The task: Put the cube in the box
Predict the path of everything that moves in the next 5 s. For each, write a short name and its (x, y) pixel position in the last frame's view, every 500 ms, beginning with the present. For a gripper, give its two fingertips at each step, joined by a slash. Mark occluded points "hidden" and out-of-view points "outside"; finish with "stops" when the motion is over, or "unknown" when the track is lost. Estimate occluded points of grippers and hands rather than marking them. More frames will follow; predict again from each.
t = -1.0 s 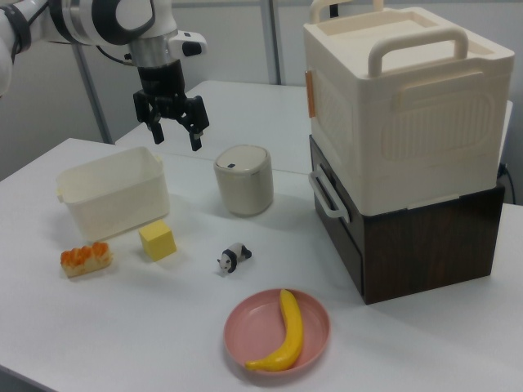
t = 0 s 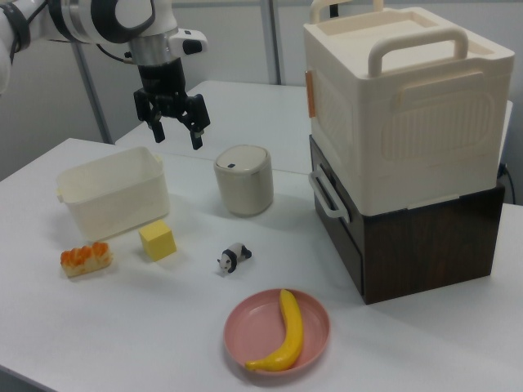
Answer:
yellow cube: (157, 240) (157, 240) (157, 240) (157, 240) (157, 240) (157, 240) (157, 240) (158, 235) (160, 222) (162, 209) (141, 191)
gripper: (198, 147)/(163, 142) (198, 148)/(163, 142) (198, 149)/(163, 143) (194, 149)/(159, 143) (189, 158)/(152, 155) (183, 189)/(144, 187) (182, 208)/(145, 216) (175, 221)/(141, 234) (173, 233)/(142, 246) (173, 215)/(151, 224) (154, 154)/(131, 162)

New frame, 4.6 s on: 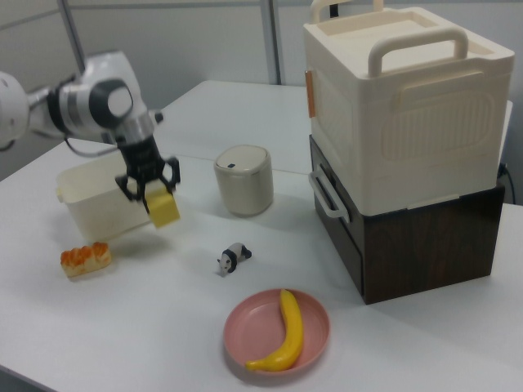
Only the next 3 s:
yellow cube: (162, 207) (138, 188) (113, 169) (126, 184) (135, 195) stops
gripper: (172, 206)/(151, 215) (149, 153)/(126, 160) (124, 162)/(101, 170) (131, 162)/(98, 175) (134, 153)/(98, 158) (164, 148)/(133, 144) (186, 155)/(156, 149)

